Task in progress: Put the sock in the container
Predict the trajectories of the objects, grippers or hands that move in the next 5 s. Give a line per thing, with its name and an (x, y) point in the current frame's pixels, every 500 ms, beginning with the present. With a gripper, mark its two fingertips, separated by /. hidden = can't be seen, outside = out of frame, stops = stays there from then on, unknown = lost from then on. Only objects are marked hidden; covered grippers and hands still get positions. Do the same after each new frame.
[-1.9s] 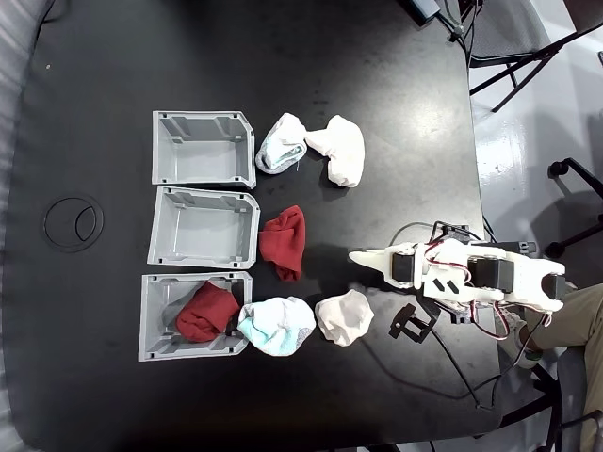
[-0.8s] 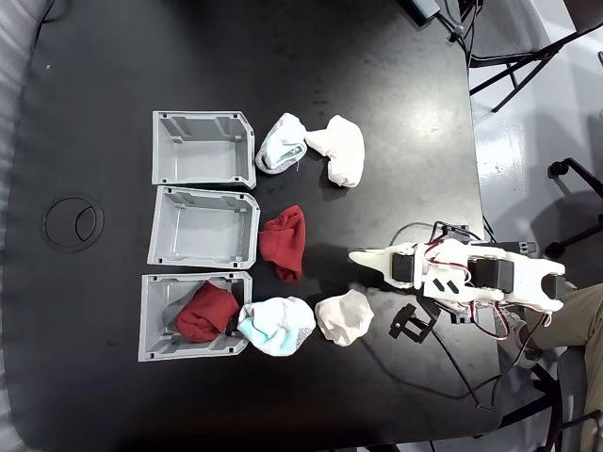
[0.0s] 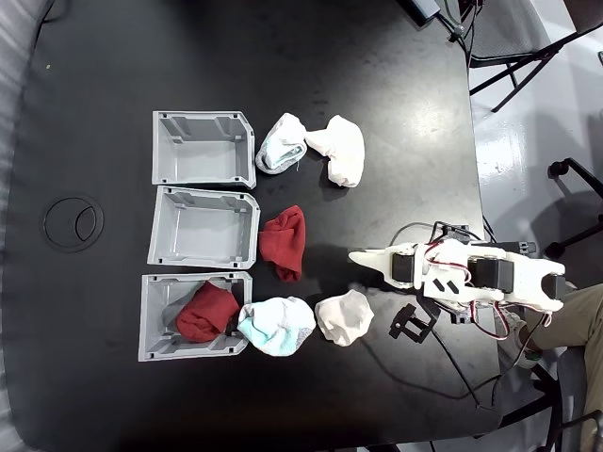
gripper: (347, 252)/(347, 253) (347, 253)/(346, 253) (347, 253)/(346, 253) (351, 252)/(351, 252) (338, 249)/(338, 249) (314, 247)/(314, 247) (306, 247)/(306, 247) (305, 247)/(305, 247) (298, 246)/(291, 248) (286, 245)/(261, 252) (291, 247)/(267, 254)

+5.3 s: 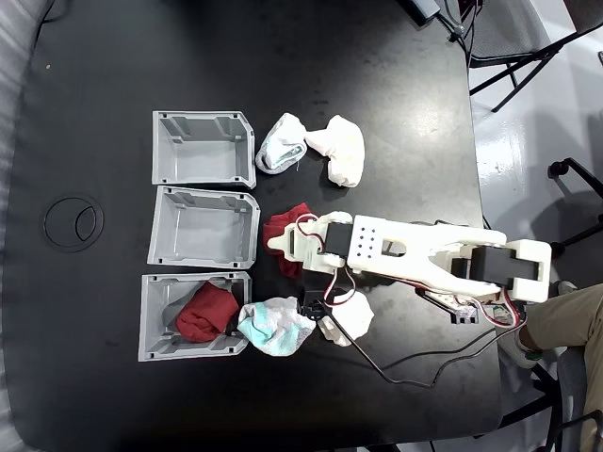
dark red sock: (288, 238) (294, 242) (296, 245) (240, 245) (193, 313) (170, 331) (167, 313) (171, 312) (175, 311) (182, 310) (182, 310)
gripper: (293, 242)/(270, 247) (293, 239)/(292, 240) (286, 247)/(285, 247) (243, 254)/(242, 255) (185, 330)/(184, 332) (158, 336)/(157, 338) (163, 329)/(162, 331) (171, 324)/(169, 326) (180, 320)/(155, 343) (193, 322)/(163, 348) (220, 324)/(190, 351)

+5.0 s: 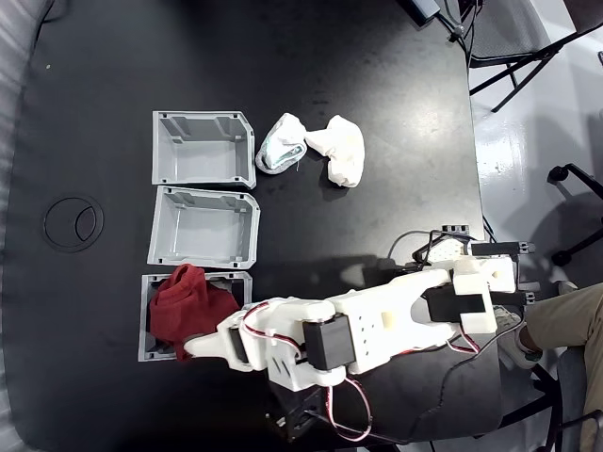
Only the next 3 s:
gripper: (220, 324)/(190, 351) (259, 299)/(259, 299) (305, 289)/(305, 289) (364, 285)/(364, 285) (358, 282)/(358, 282) (346, 273)/(346, 273) (343, 262)/(343, 262)

